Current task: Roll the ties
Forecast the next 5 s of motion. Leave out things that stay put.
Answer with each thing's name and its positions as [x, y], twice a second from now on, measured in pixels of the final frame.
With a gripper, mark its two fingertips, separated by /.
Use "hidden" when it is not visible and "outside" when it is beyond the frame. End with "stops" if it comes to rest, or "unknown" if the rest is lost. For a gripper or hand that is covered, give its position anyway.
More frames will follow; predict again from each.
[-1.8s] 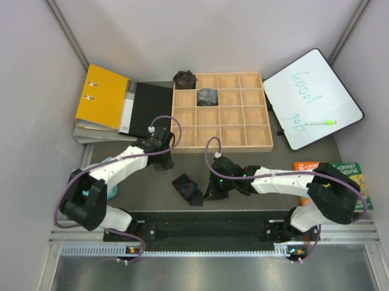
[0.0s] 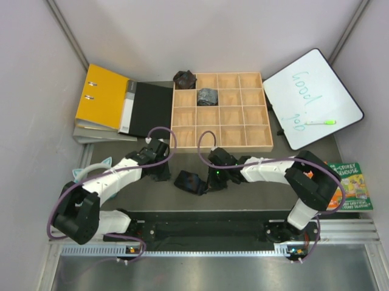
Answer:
dark blue patterned tie: [190, 182] [196, 181] [196, 181] [196, 181] [196, 181] [197, 181] [197, 181] [198, 181] [200, 182] stops
robot's left gripper: [167, 179]/[170, 178] [164, 180]/[170, 179] [165, 178]/[173, 176] [168, 176]/[177, 173] [171, 175]/[181, 173] [176, 176]/[188, 174] [181, 181]/[192, 179] [187, 182]/[196, 179] [193, 180]/[197, 179] stops
robot's right gripper: [206, 190]/[206, 190] [217, 181]/[221, 181] [210, 175]/[210, 175] [193, 179]/[193, 179] [194, 178]/[194, 178] [197, 181]/[197, 181] [197, 181]/[197, 181] [198, 181]/[198, 181] [198, 182]/[198, 182] [202, 181]/[202, 181] [217, 182]/[217, 182]

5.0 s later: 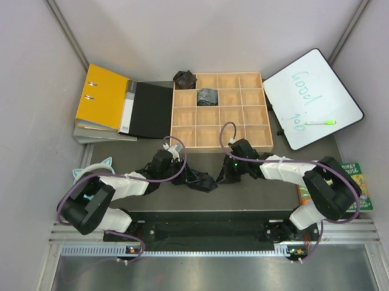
dark blue patterned tie: [201, 181] [194, 180] [198, 158] [214, 125] [232, 111] [235, 115] [233, 115] stops
robot's left gripper: [193, 180]/[198, 179] [186, 178]/[191, 177] [189, 158]/[194, 157] [208, 121]/[214, 120] [226, 110]/[231, 109] [230, 114]/[234, 113] [225, 116]/[230, 114] [226, 116]/[232, 114] [219, 115]/[234, 110] [200, 121]/[217, 116] [185, 132]/[203, 128]
robot's right gripper: [216, 182]/[216, 182] [230, 187]/[230, 187] [239, 184]/[239, 184] [236, 181]/[236, 181] [235, 184]/[235, 184] stops

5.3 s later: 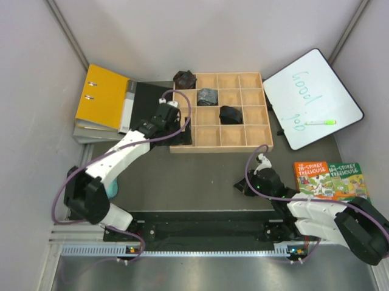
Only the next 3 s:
robot's left gripper: [170, 143]/[190, 141] [145, 156]/[167, 156] [138, 156]/[160, 155] stops
robot's right gripper: [235, 185]/[235, 185] [230, 183]/[233, 184] [229, 182]/[235, 183] [230, 181]/[243, 183] [233, 175]/[244, 178] stops

